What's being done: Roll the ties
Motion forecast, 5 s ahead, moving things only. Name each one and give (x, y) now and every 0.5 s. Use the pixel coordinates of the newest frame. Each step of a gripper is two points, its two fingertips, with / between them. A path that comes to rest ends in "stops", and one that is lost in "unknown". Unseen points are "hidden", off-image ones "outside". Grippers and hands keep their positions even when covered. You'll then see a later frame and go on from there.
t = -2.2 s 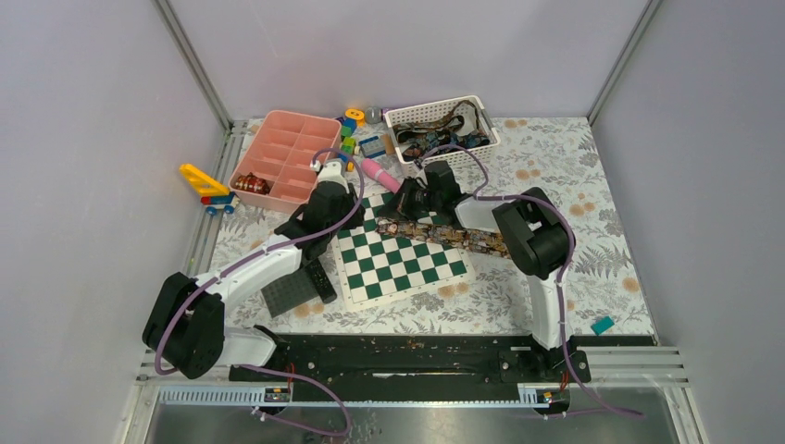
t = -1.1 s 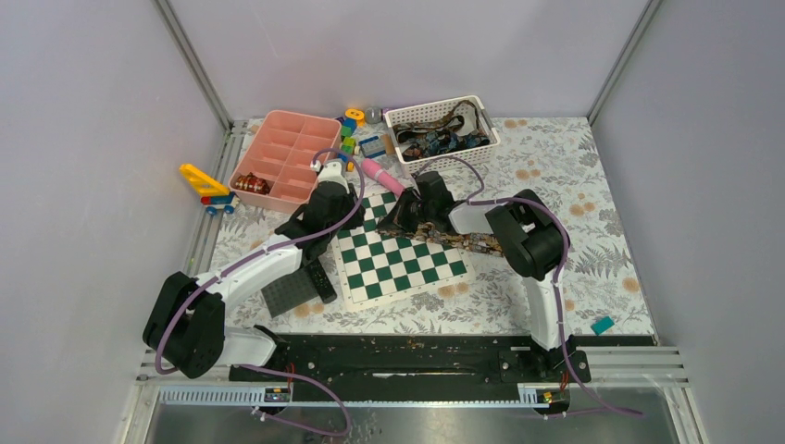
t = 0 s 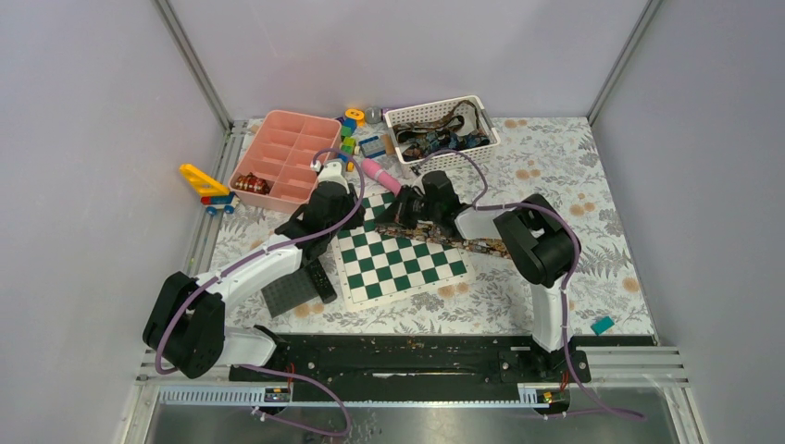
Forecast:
robot's left gripper: (356, 210)/(362, 209) (356, 210)/(362, 209) (356, 211)/(363, 210) (356, 211)/(363, 210) (353, 210)/(365, 208) (315, 180)/(349, 173) (297, 181)/(334, 171) (294, 186)/(331, 178) stops
robot's right gripper: (376, 220)/(376, 220) (383, 221)/(383, 221) (387, 222)/(387, 222) (389, 223)/(389, 223) (383, 201)/(383, 201) (405, 195)/(430, 193) (394, 210)/(411, 187) (385, 236)/(392, 209) (389, 240)/(395, 214) (386, 237)/(390, 214) (388, 238)/(391, 221)

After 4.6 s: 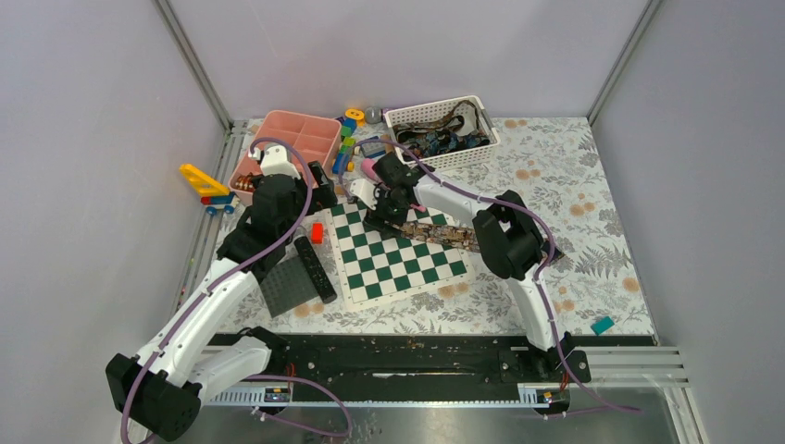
robot's left gripper: (293, 190)/(330, 182) (294, 192)/(331, 184) (295, 192)/(331, 184) (295, 193)/(332, 185) (295, 193)/(332, 185) (293, 192)/(330, 184) (320, 194)/(352, 185) (343, 210)/(370, 202) (354, 213)/(377, 207) (358, 217)/(379, 211) (362, 218)/(382, 213)
robot's right gripper: (387, 237)/(391, 216) (388, 237)/(391, 221) (389, 232)/(391, 222) (389, 231)/(391, 223) (386, 240)/(391, 215) (368, 208)/(386, 187) (394, 209)/(401, 210) (389, 222)/(395, 223) stops

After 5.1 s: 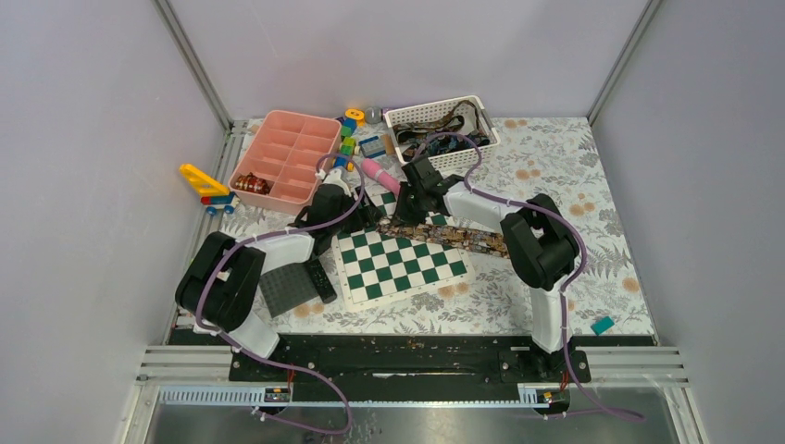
robot's left gripper: (363, 219)/(382, 214) (370, 222)/(388, 218) (375, 224)/(392, 220) (380, 227)/(395, 224) (382, 226)/(396, 223) (386, 226)/(395, 224) (387, 225)/(395, 224) (385, 221)/(393, 220) (381, 213)/(390, 215) (373, 216)/(381, 219) (376, 216)/(382, 220)
robot's right gripper: (392, 223)/(395, 224) (397, 227)/(399, 228) (400, 227)/(402, 227) (400, 227)/(402, 228) (401, 227)/(402, 228) (401, 227)/(402, 228) (405, 223)/(412, 225) (433, 211)/(443, 216) (453, 206)/(462, 210) (471, 202)/(482, 207) (476, 202)/(487, 207)

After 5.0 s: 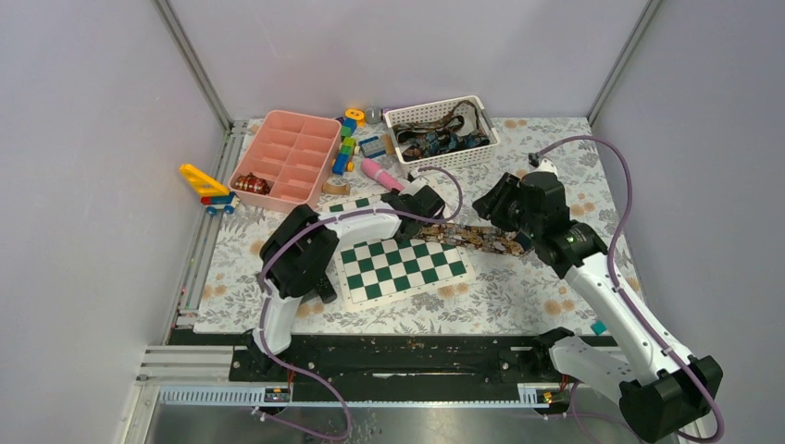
brown floral patterned tie: (476, 238) (482, 239) (483, 239) (485, 239) (486, 239) (486, 239) (485, 239) (478, 239) (466, 237) (459, 235) (459, 235)
robot's left gripper: (376, 216)/(382, 220) (380, 219)/(385, 223) (381, 221)/(388, 225) (385, 223)/(394, 229) (389, 224)/(400, 233) (390, 226)/(403, 235) (390, 225)/(405, 235) (397, 209)/(417, 219) (359, 217)/(381, 222) (346, 209)/(366, 205) (363, 208)/(381, 203)
robot's right gripper: (476, 202)/(486, 207) (477, 201)/(489, 206) (477, 201)/(489, 206) (477, 201)/(489, 207) (477, 201)/(489, 207) (476, 201)/(489, 207) (480, 172)/(493, 178) (488, 163)/(502, 169) (465, 165)/(475, 170) (408, 213)/(415, 214) (398, 224)/(403, 225)

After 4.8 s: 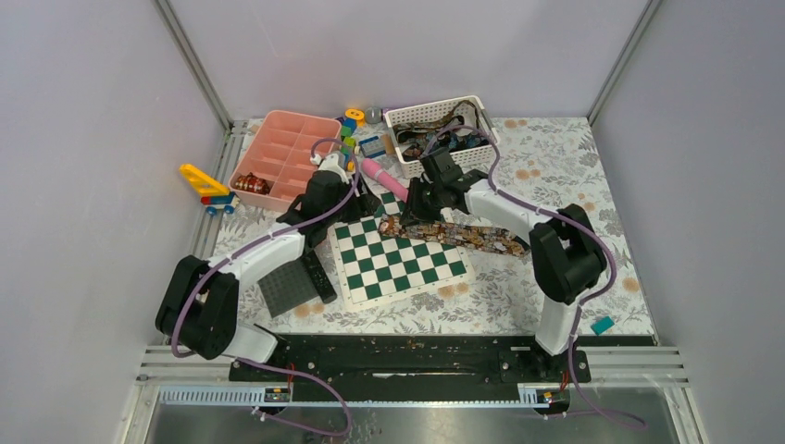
robot's left gripper: (360, 206)/(379, 201) (365, 212)/(382, 208) (369, 215)/(385, 211) (372, 218)/(388, 215) (377, 220)/(394, 217) (378, 225)/(394, 222) (380, 226)/(395, 223) (384, 226)/(397, 224) (388, 226)/(396, 224) (388, 225)/(396, 224) (381, 223)/(391, 221)
robot's right gripper: (401, 222)/(407, 223) (395, 224)/(400, 225) (396, 225)/(401, 226) (400, 227)/(405, 229) (402, 228)/(407, 230) (402, 228)/(407, 229) (402, 228)/(408, 229) (403, 228)/(408, 229) (403, 228)/(408, 230) (407, 208)/(416, 211) (433, 219)/(442, 223)

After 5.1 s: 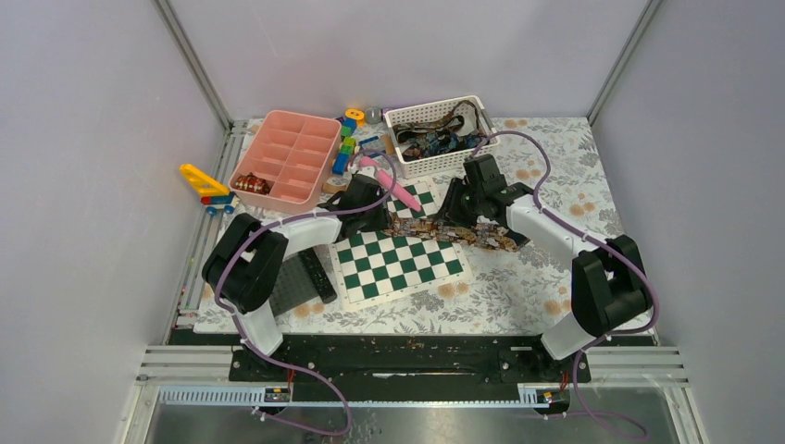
robot's right gripper: (436, 219)/(444, 222) (436, 229)/(442, 231) (432, 228)/(438, 231) (435, 231)/(435, 231) (435, 231)/(435, 231) (434, 231)/(434, 231) (422, 218)/(431, 222) (423, 213)/(433, 216) (445, 197)/(459, 201) (465, 197)/(481, 201) (473, 198)/(489, 203)

